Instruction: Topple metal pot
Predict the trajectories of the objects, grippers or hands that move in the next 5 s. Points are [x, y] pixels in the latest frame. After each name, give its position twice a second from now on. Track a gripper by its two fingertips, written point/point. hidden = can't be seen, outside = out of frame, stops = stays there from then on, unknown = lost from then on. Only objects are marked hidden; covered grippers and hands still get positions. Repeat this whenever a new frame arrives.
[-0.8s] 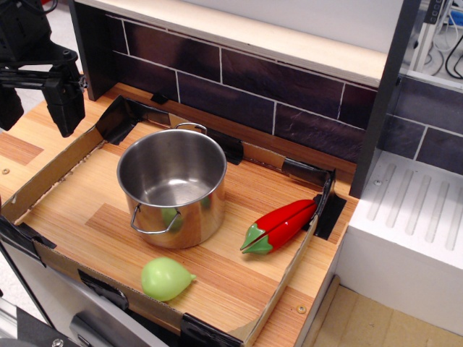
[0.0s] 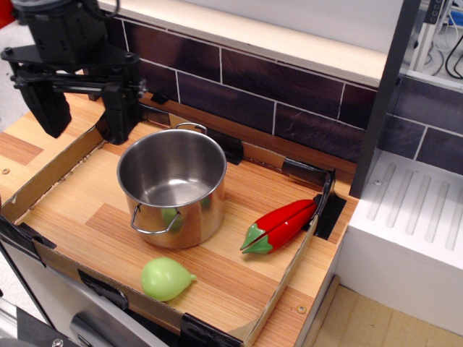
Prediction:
metal pot: [173, 188] [173, 188] [173, 188] [173, 188] [174, 189] [178, 192] [171, 182] [163, 172] [174, 171] [165, 167] [141, 160]
black robot gripper: [56, 137]/[121, 142] [130, 142]/[200, 145] [175, 160]/[242, 167] [195, 177]/[257, 187] [211, 191]/[245, 202] [220, 196]/[232, 200] [201, 173]/[211, 175] [182, 151]/[190, 150] [181, 142]/[189, 139] [161, 137]/[180, 133] [125, 133]/[162, 127]

